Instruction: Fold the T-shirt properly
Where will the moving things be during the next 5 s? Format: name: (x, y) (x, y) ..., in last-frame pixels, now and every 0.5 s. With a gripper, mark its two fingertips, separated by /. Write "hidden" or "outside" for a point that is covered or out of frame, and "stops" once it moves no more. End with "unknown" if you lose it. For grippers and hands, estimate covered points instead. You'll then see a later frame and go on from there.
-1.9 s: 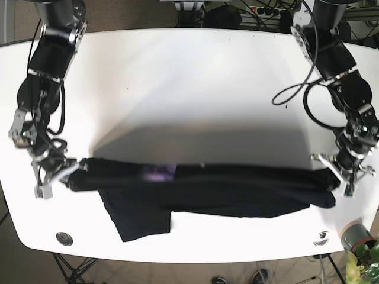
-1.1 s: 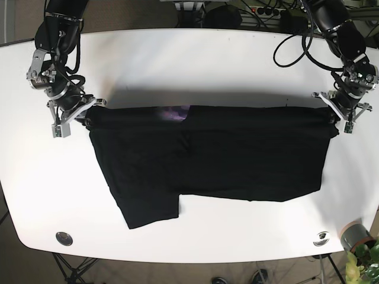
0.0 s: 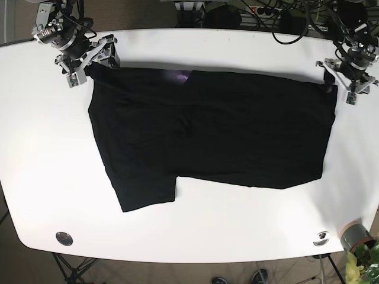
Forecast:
black T-shirt: (203, 130) (203, 130) (203, 130) (203, 123) (204, 115) (206, 109) stops
robot's left gripper: (349, 99)/(331, 94) (344, 129)/(325, 124) (328, 118)/(310, 113) (327, 94)/(310, 89) (329, 82)/(312, 77) (342, 83)/(325, 78) (340, 128)/(321, 122) (340, 153)/(321, 148) (338, 159)/(321, 155) (347, 161)/(323, 159) (333, 168)/(310, 167)
robot's right gripper: (115, 68)/(92, 74) (112, 90)/(89, 96) (110, 84)/(97, 87) (114, 63)/(102, 65) (107, 53)/(102, 54) (113, 54)/(94, 59) (108, 98)/(86, 103) (106, 145)/(85, 149) (119, 162)/(99, 162) (143, 161)/(125, 163) (139, 159)/(137, 160)

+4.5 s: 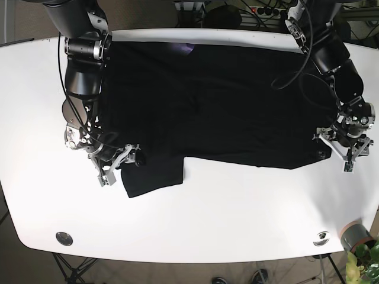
black T-shirt: (207, 108) (207, 108) (207, 108) (208, 112) (210, 112) (212, 102) (213, 90) (211, 88) (209, 86) stops
robot's left gripper: (347, 161)/(323, 159) (333, 168)/(310, 167) (330, 160)/(308, 160) (315, 161)/(314, 161) (321, 164)/(320, 164) (328, 145)/(327, 145) (322, 122)/(321, 122) (338, 113)/(317, 106) (325, 131)/(303, 121) (323, 126)/(301, 117) (323, 128)/(302, 122)
robot's right gripper: (143, 161)/(125, 163) (139, 159)/(137, 160) (140, 159)/(137, 159) (138, 162)/(137, 162) (128, 167)/(126, 168) (120, 145)/(119, 146) (117, 103)/(116, 104) (122, 88)/(104, 92) (120, 114)/(99, 119) (133, 108)/(112, 115) (133, 108)/(112, 115)

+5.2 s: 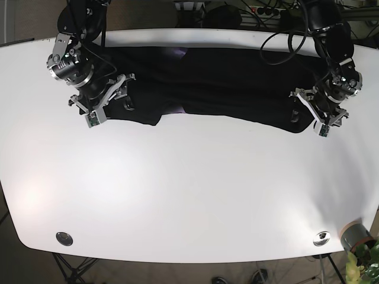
black T-shirt: (207, 85) (208, 85) (212, 83) (219, 83) (219, 83) (219, 83) (219, 83) (220, 86) (216, 101) (206, 117) (205, 118)
robot's left gripper: (315, 129)/(294, 122) (312, 128)/(311, 128) (338, 113)/(337, 113) (341, 95)/(334, 92) (344, 99)/(328, 88) (324, 97)/(309, 87) (343, 79)/(330, 71) (340, 76)/(327, 69) (331, 95)/(319, 88) (324, 110)/(312, 105) (348, 123)/(327, 121)
robot's right gripper: (132, 108)/(111, 115) (132, 109)/(112, 115) (132, 107)/(112, 113) (135, 107)/(114, 113) (142, 106)/(122, 113) (152, 105)/(132, 112) (148, 98)/(129, 105) (152, 92)/(134, 99) (143, 112)/(127, 117) (130, 133)/(113, 138) (132, 133)/(115, 138)

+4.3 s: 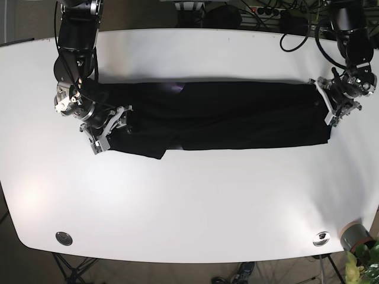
black T-shirt: (207, 117) (205, 117) (204, 118) (204, 118) (203, 119) (204, 118) (192, 119) (180, 120) (176, 120) stops
robot's left gripper: (323, 106)/(311, 100) (349, 130)/(328, 126) (341, 117)/(323, 118) (329, 118)/(312, 120) (318, 122)/(305, 123) (312, 122)/(309, 122) (302, 131)/(299, 130) (245, 131)/(242, 129) (223, 134)/(220, 133) (219, 137)/(202, 128) (221, 154)/(202, 141)

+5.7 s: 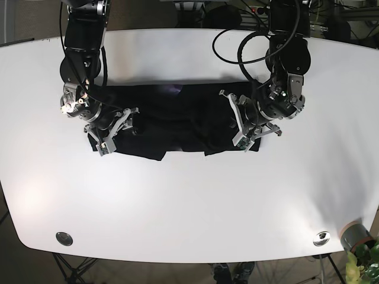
robot's left gripper: (233, 127)/(231, 126) (211, 113)/(210, 111) (179, 114)/(177, 112) (217, 135)/(215, 134) (200, 118)/(198, 117) (178, 130)/(177, 129) (207, 165)/(205, 164) (247, 134)/(234, 127) (256, 127)/(244, 121) stops
robot's right gripper: (139, 133)/(122, 137) (139, 133)/(122, 137) (140, 133)/(122, 137) (139, 133)/(122, 137) (139, 133)/(122, 137) (139, 133)/(122, 137) (131, 143)/(115, 145) (99, 155)/(78, 151) (98, 134)/(82, 127) (116, 128)/(100, 122) (135, 128)/(123, 124)

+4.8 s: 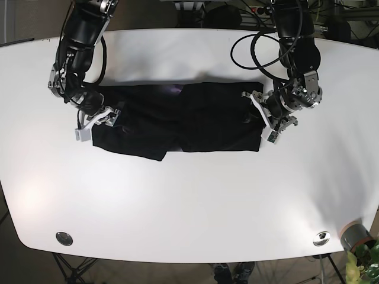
black T-shirt: (176, 118) (170, 123) (164, 127) (160, 130) stops
robot's left gripper: (257, 127)/(245, 121) (254, 126)/(242, 120) (217, 125)/(206, 119) (200, 122)/(189, 116) (200, 122)/(189, 116) (198, 124)/(187, 118) (217, 136)/(206, 128) (258, 126)/(246, 119) (210, 139)/(199, 128) (168, 128)/(157, 117) (182, 121)/(172, 112)
robot's right gripper: (134, 129)/(118, 123) (125, 122)/(123, 121) (122, 141)/(119, 141) (160, 140)/(156, 142) (172, 131)/(161, 138) (183, 137)/(162, 150) (195, 134)/(174, 148) (179, 145)/(155, 156) (156, 170)/(152, 171) (140, 165)/(136, 167) (141, 161)/(137, 161)

